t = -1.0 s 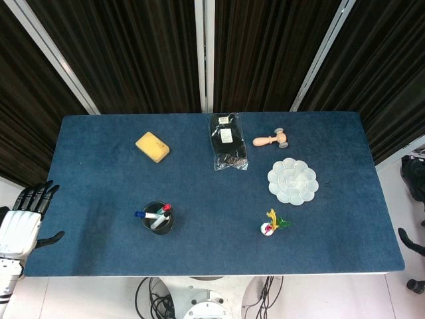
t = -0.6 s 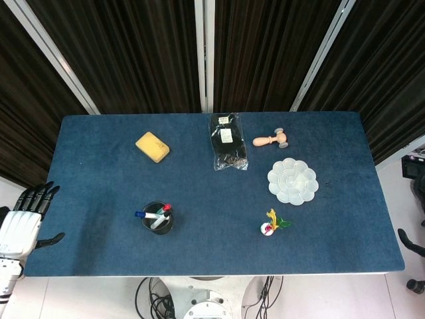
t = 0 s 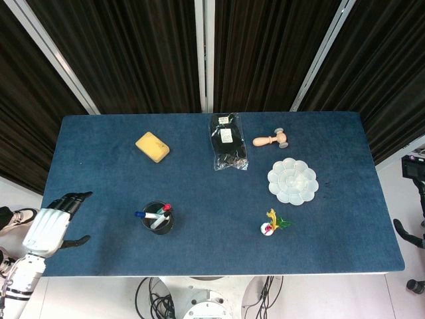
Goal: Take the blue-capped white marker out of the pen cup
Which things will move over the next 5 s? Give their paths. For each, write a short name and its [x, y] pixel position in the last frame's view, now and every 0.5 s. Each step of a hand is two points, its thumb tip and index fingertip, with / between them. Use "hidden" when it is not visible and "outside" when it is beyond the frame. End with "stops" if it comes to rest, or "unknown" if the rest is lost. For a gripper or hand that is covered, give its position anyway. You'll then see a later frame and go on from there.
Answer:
blue-capped white marker: [149, 215] [149, 215] [149, 215] [149, 215] [149, 215] [149, 215] [149, 215] [149, 215] [150, 214] [148, 213] [131, 196]
left robot hand: [90, 237]/[92, 193] [127, 237]/[138, 200] [139, 231]/[149, 200] [143, 221]/[147, 204] [142, 219]/[143, 206] [143, 218]/[143, 209] [143, 217]/[143, 209] [143, 217]/[142, 210] [142, 217]/[141, 211] [139, 217]/[137, 210] [120, 203]/[118, 195]
right robot hand: [395, 220]/[414, 179] [397, 219]/[419, 178] [396, 218]/[418, 178] [398, 219]/[419, 178] [399, 220]/[421, 179] [400, 220]/[422, 180] [399, 220]/[422, 180] [398, 221]/[418, 180] [399, 221]/[420, 180] [400, 221]/[422, 181] [401, 221]/[423, 181]

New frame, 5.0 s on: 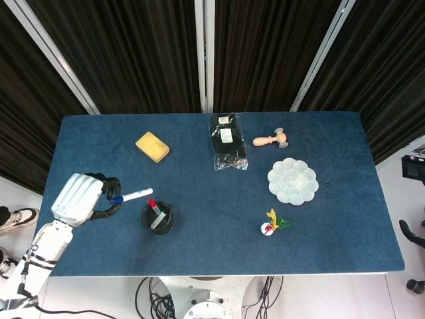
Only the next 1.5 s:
blue-capped white marker: [131, 196] [127, 180] [130, 201] [130, 199]
left robot hand: [120, 203]/[118, 195] [118, 186]/[114, 179] [124, 201]/[124, 160] [79, 210]/[74, 165]
right robot hand: [401, 221]/[423, 181] [399, 221]/[421, 181] [394, 219]/[416, 180] [392, 224]/[410, 182]

